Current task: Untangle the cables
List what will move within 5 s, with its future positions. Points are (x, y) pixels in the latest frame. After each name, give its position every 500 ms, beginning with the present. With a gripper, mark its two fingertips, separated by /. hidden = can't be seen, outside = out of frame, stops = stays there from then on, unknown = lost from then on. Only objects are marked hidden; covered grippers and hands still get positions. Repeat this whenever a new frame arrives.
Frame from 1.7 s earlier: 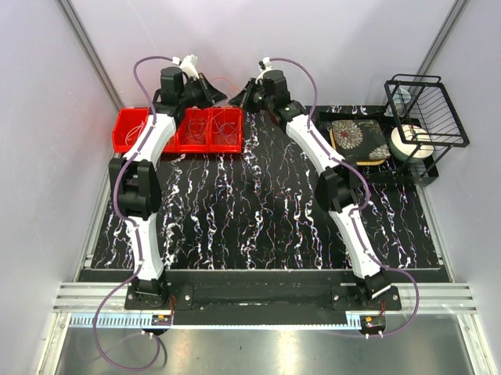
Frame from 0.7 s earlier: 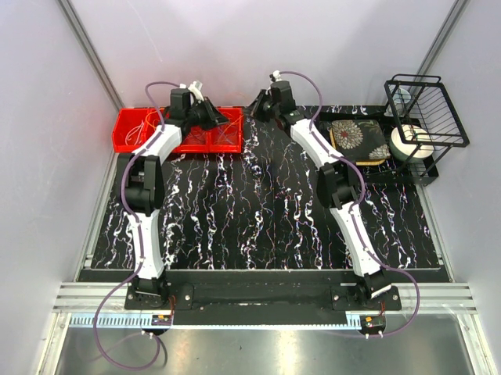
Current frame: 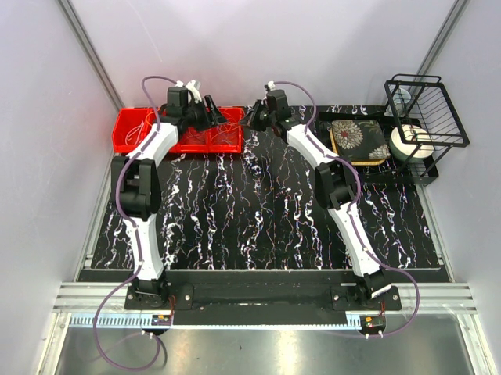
robot's left gripper: (217, 125)/(228, 121) (225, 125)/(237, 123) (226, 131)/(236, 132) (228, 132)/(239, 133) (234, 132)/(234, 132) (231, 132)/(231, 132) (227, 134)/(227, 134) (231, 126)/(231, 126) (228, 116)/(228, 116) (231, 113)/(231, 113) (225, 119)/(234, 111)
robot's right gripper: (238, 123)/(238, 123) (237, 129)/(237, 129) (235, 130)/(235, 130) (234, 130)/(234, 130) (233, 129)/(233, 129) (232, 125)/(239, 131) (250, 120)/(256, 127) (254, 133)/(260, 140) (257, 144)/(264, 151) stops

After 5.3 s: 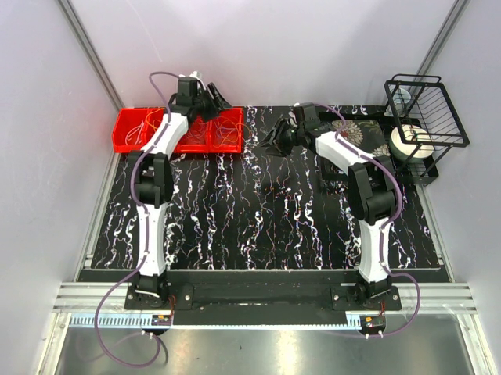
robot's left gripper: (221, 113)/(231, 106) (231, 119)/(240, 116) (234, 130)/(241, 128) (236, 126)/(240, 125) (238, 123)/(238, 123) (227, 121)/(227, 121) (222, 123)/(222, 123) (220, 120)/(233, 113) (198, 112)/(218, 103) (160, 170)/(184, 163) (145, 193)/(169, 186)
robot's right gripper: (258, 146)/(264, 153) (261, 162)/(267, 168) (263, 173)/(270, 178) (263, 173)/(270, 178) (262, 175)/(269, 180) (261, 176)/(267, 181) (259, 179)/(266, 183) (256, 177)/(262, 182) (255, 176)/(262, 181) (248, 182)/(255, 186) (246, 183)/(253, 186)

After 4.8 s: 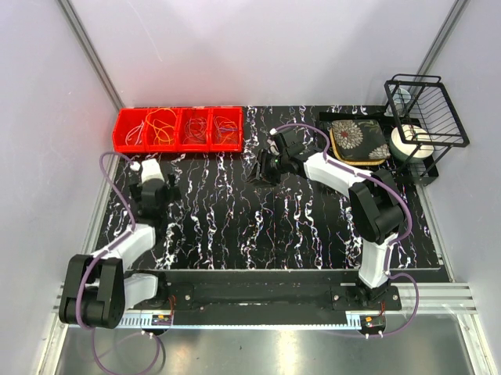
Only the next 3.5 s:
robot's left gripper: (146, 193)/(171, 186) (148, 187)/(173, 181) (151, 183)/(177, 179) stops
robot's right gripper: (246, 183)/(253, 187) (245, 183)/(253, 186) (244, 180)/(264, 185) (264, 174)/(287, 175) (309, 174)/(336, 174) (343, 174)/(370, 178) (348, 175)/(373, 179) (345, 170)/(369, 174)

